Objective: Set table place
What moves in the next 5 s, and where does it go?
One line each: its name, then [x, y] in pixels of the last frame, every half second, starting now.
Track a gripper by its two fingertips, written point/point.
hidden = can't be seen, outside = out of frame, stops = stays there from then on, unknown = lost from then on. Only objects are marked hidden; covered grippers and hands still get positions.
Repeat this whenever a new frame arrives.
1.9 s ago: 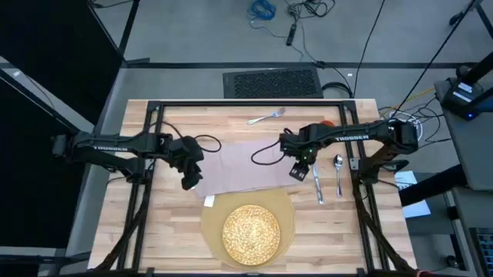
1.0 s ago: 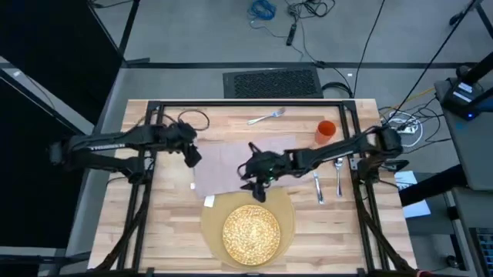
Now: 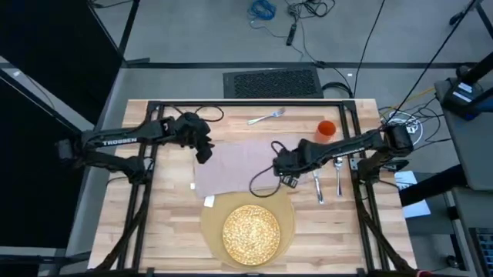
pale pink cloth napkin: [247, 165] [247, 165] [247, 165] [247, 165] [247, 165] [243, 165] [235, 164] [230, 164] stops
left gripper: [211, 139]/[215, 145] [238, 130]/[241, 137] [248, 131]/[249, 137] [248, 139]/[246, 143] [245, 143]/[241, 147] [238, 145]/[234, 149] [237, 141]/[235, 144] [249, 123]/[250, 128] [260, 121]/[248, 123] [263, 115]/[246, 116] [263, 117]/[246, 118]
right gripper: [279, 174]/[283, 178] [292, 178]/[296, 183] [298, 180]/[303, 185] [301, 181]/[306, 186] [305, 181]/[309, 185] [307, 178]/[311, 183] [303, 175]/[307, 180] [293, 166]/[297, 172] [287, 164]/[291, 170] stops

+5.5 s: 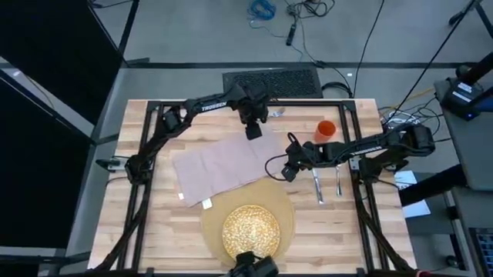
left gripper: [264, 122]/[246, 123] [267, 119]/[250, 122] [271, 117]/[253, 120] [273, 115]/[256, 119] [273, 121]/[255, 123] [271, 125]/[252, 125] [268, 123]/[249, 123] [267, 122]/[247, 122] [262, 124]/[242, 123] [248, 141]/[231, 142] [231, 168]/[218, 173]
right gripper: [286, 165]/[290, 171] [286, 165]/[290, 171] [286, 165]/[290, 171] [286, 165]/[290, 172] [286, 164]/[290, 170] [286, 165]/[289, 171] [285, 165]/[289, 171] [285, 165]/[289, 171] [285, 166]/[289, 172] [286, 172]/[290, 178] [286, 181]/[291, 188]

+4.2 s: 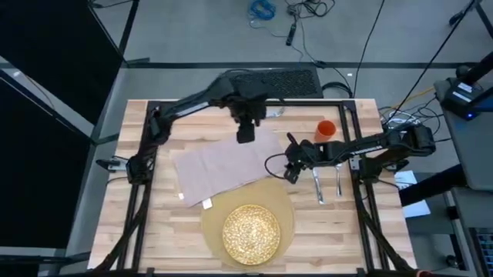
left gripper: [258, 125]/[238, 124] [241, 152]/[226, 154] [225, 179]/[214, 185] [213, 190]/[204, 198] [204, 192]/[196, 199] [199, 196]/[192, 202] [199, 202]/[194, 205] [202, 199]/[197, 203] [206, 196]/[201, 200] [211, 202]/[207, 206] [217, 205]/[212, 208]
right gripper: [286, 166]/[290, 172] [286, 176]/[291, 182] [286, 185]/[292, 192] [278, 184]/[283, 190] [264, 176]/[268, 182] [256, 168]/[260, 173] [258, 160]/[261, 164] [260, 162]/[264, 167] [262, 165]/[266, 169] [261, 156]/[265, 160] [256, 151]/[260, 155]

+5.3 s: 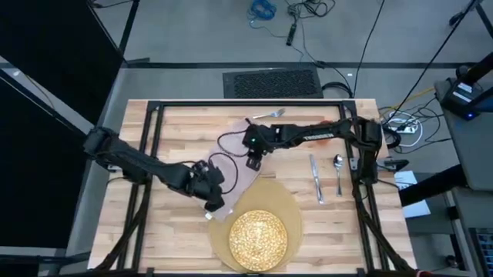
left gripper: [218, 201]/[212, 205] [198, 202]/[190, 209] [190, 204]/[181, 212] [190, 204]/[181, 212] [190, 205]/[181, 212] [190, 204]/[181, 212] [190, 204]/[181, 211] [190, 203]/[182, 211] [193, 200]/[184, 208] [199, 193]/[189, 204] [201, 192]/[192, 202]
right gripper: [248, 152]/[252, 158] [235, 178]/[238, 186] [223, 197]/[226, 207] [222, 208]/[227, 218] [221, 213]/[227, 222] [221, 214]/[227, 222] stops

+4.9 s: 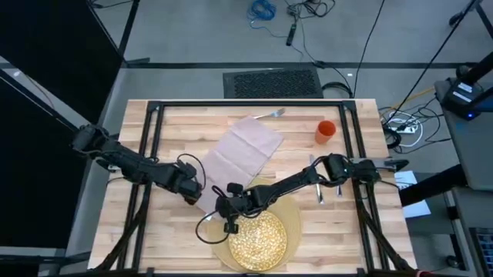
pale pink cloth napkin: [236, 167] [236, 167] [237, 164] [240, 160] [244, 152] [249, 146] [251, 143] [252, 142] stops
left gripper: [202, 191]/[191, 203] [199, 195]/[196, 199] [197, 195]/[193, 198] [199, 189]/[195, 191] [207, 172]/[203, 174] [220, 151]/[216, 153] [228, 136]/[224, 138] [234, 130]/[231, 133] [241, 124]/[237, 127] [240, 125]/[236, 128] [242, 124]/[234, 130]
right gripper: [222, 218]/[225, 221] [222, 218]/[225, 221] [224, 212]/[227, 215] [229, 202]/[232, 205] [236, 185]/[239, 188] [245, 162]/[248, 165] [251, 147]/[254, 150] [256, 140]/[259, 143] [261, 133]/[264, 136] stops

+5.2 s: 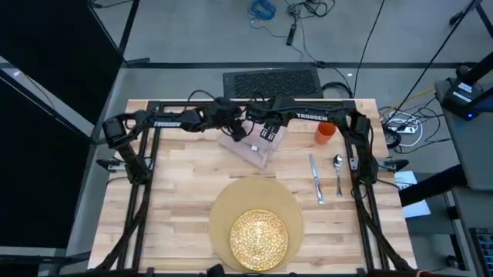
pale pink cloth napkin: [253, 139] [253, 139] [253, 139] [253, 139] [252, 139] [248, 143] [235, 155] [226, 155] [218, 156] stops
left gripper: [243, 122]/[234, 132] [241, 128]/[232, 137] [238, 134]/[231, 143] [235, 139]/[229, 148] [238, 142]/[232, 149] [233, 149]/[230, 152] [218, 160]/[215, 163] [206, 155]/[201, 160] [194, 150]/[188, 156] stops
right gripper: [262, 129]/[266, 133] [261, 134]/[267, 137] [259, 138]/[268, 140] [258, 142]/[270, 144] [259, 141]/[271, 143] [259, 142]/[271, 143] [256, 145]/[267, 147] [244, 157]/[254, 161] [232, 169]/[240, 175] stops

